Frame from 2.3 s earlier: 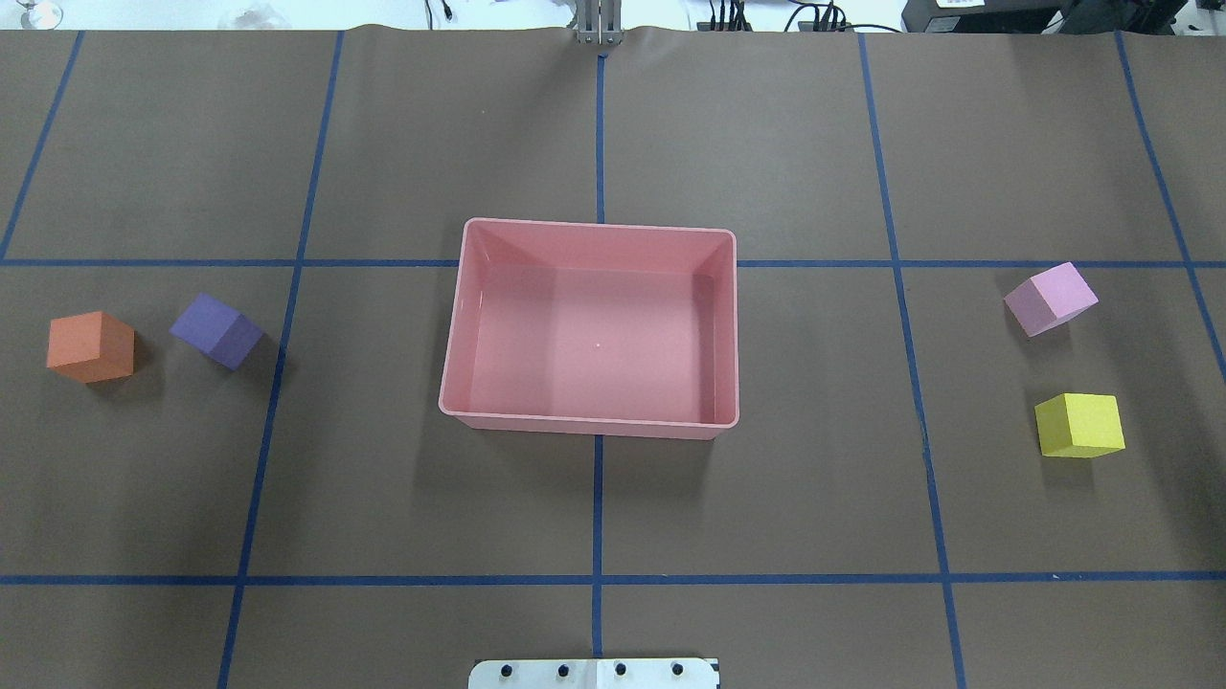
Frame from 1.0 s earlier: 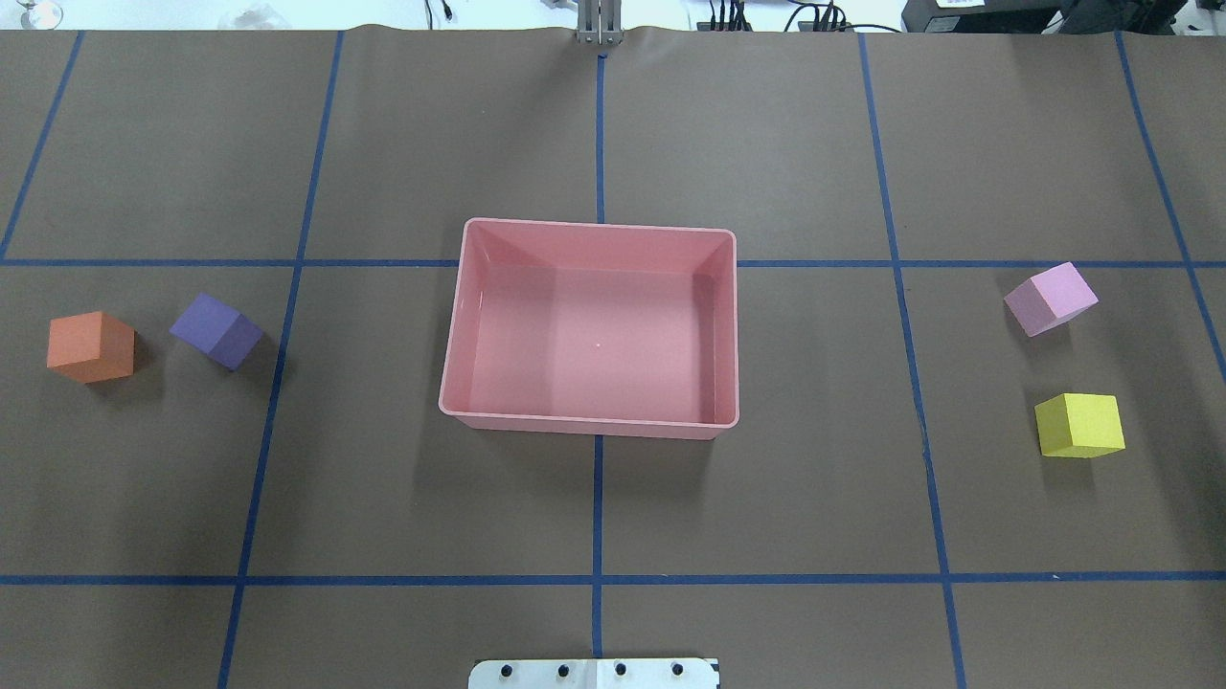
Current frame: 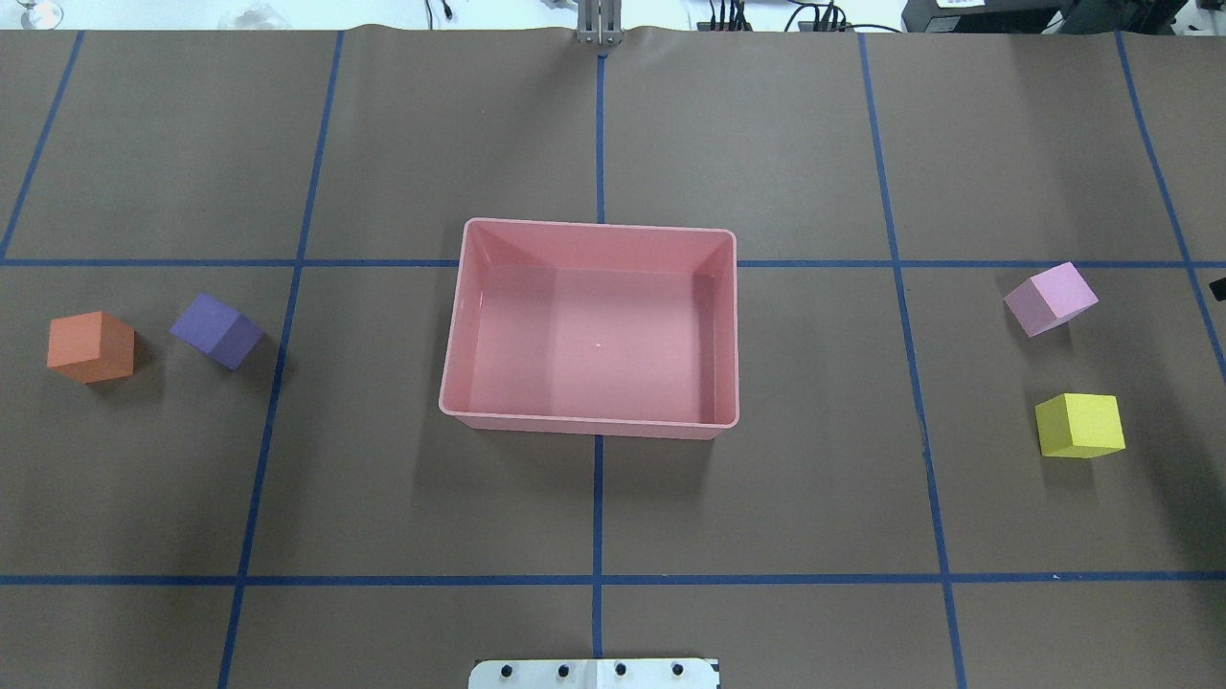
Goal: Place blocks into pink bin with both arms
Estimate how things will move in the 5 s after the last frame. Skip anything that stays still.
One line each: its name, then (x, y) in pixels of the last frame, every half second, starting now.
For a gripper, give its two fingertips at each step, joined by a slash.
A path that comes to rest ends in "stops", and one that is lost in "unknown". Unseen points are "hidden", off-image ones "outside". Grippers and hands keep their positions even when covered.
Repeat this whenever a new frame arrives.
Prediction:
pink block: (1050, 299) (1050, 299) (1050, 299) (1050, 299) (1050, 299) (1044, 288) (985, 268) (797, 275) (694, 301) (645, 339) (623, 351)
robot's left gripper: outside outside outside outside outside outside outside outside outside outside/(63, 292) (90, 297)/(157, 312)
robot's right gripper: (1218, 291)/outside (1120, 297)/(1176, 267) (1055, 302)/(1107, 271) (1043, 306)/(1095, 276) (1037, 312)/(1087, 284) (1032, 308)/(1066, 289) (990, 259)/(1029, 248) (782, 244)/(828, 250) (630, 310)/(678, 318) (607, 344)/(653, 352) (597, 340)/(672, 351)

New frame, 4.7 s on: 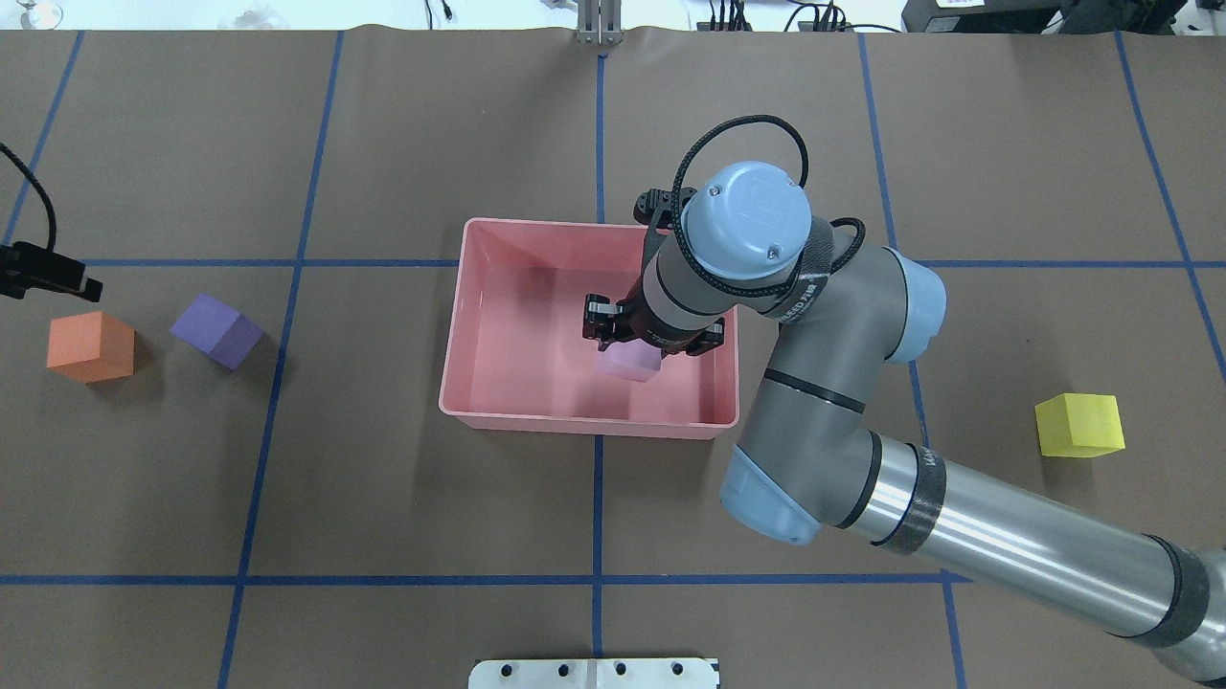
purple block: (217, 331) (217, 331) (217, 331) (216, 331) (214, 331) (230, 325) (296, 302) (403, 289) (512, 332) (522, 361) (518, 379)
robot's left gripper: (26, 290)/(96, 294) (104, 302)/(169, 319) (148, 298)/(210, 318) (176, 308)/(235, 332) (180, 311)/(235, 335) (207, 324)/(245, 337) (271, 299)/(311, 294) (410, 278)/(456, 262) (508, 324)/(553, 311) (499, 356)/(544, 344) (480, 354)/(554, 335)
robot's right gripper: (604, 345)/(656, 353) (608, 329)/(684, 342) (745, 280)/(824, 288) (819, 276)/(898, 275) (836, 268)/(915, 266) (875, 266)/(953, 263) (1027, 254)/(1106, 245) (1138, 280)/(1217, 272) (1139, 310)/(1213, 303) (1064, 364)/(1133, 358) (1053, 372)/(1125, 385)

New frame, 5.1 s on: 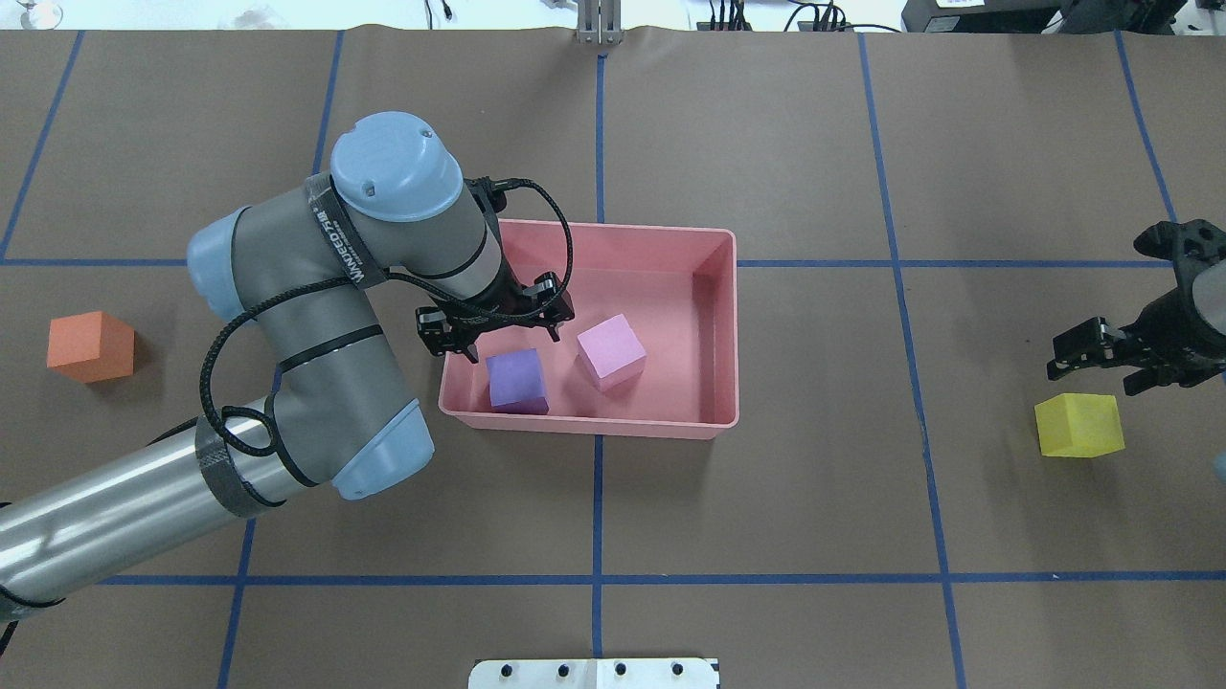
yellow block: (1079, 425) (1079, 425) (1059, 379) (1037, 329) (982, 281) (780, 277) (659, 324) (673, 340) (686, 356) stops
robot's left gripper: (480, 354)/(554, 335) (477, 352)/(551, 333) (477, 350)/(551, 331) (448, 307)/(525, 288) (260, 272)/(336, 270) (125, 249)/(198, 252) (86, 241)/(159, 246) (51, 259)/(126, 260) (18, 289)/(98, 280) (7, 326)/(89, 310) (32, 344)/(110, 332)
robot's right gripper: (1054, 374)/(1127, 388) (1051, 404)/(1126, 415) (1046, 423)/(1118, 430) (1051, 415)/(1096, 419) (967, 259)/(1015, 275) (722, 273)/(772, 293) (633, 316)/(678, 334) (654, 331)/(698, 348) (658, 330)/(718, 354) (666, 298)/(740, 329) (712, 274)/(788, 304)

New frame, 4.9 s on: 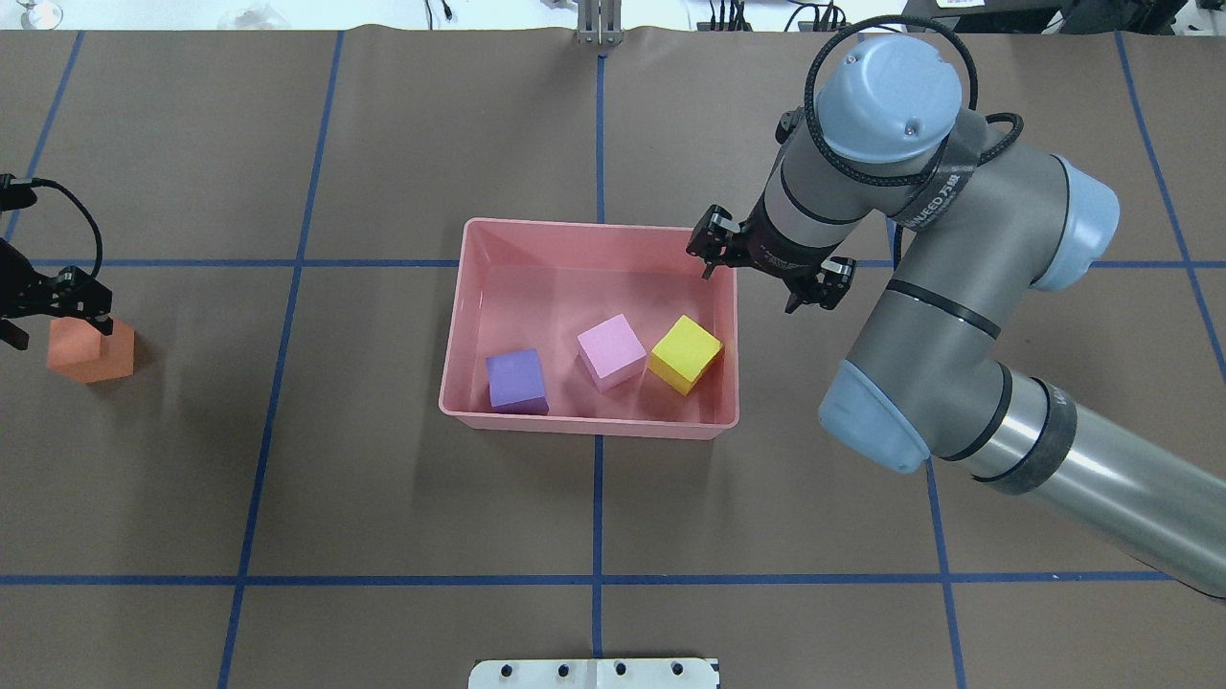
orange block: (90, 346) (90, 346) (103, 339) (224, 282) (367, 274) (507, 290) (534, 295) stops
robot's left gripper: (28, 342)/(107, 329) (48, 356)/(124, 345) (81, 351)/(130, 345) (195, 287)/(242, 274) (394, 278)/(441, 256) (507, 300)/(554, 281) (510, 301)/(558, 282) (467, 282)/(539, 256) (165, 296)/(246, 297) outside outside
robot's right gripper: (709, 275)/(785, 306) (721, 272)/(798, 302) (772, 241)/(850, 275) (858, 252)/(940, 273) (949, 248)/(1033, 254) (961, 249)/(1045, 253) (963, 250)/(1047, 254) (980, 248)/(1065, 251) (1119, 230)/(1207, 231) outside outside

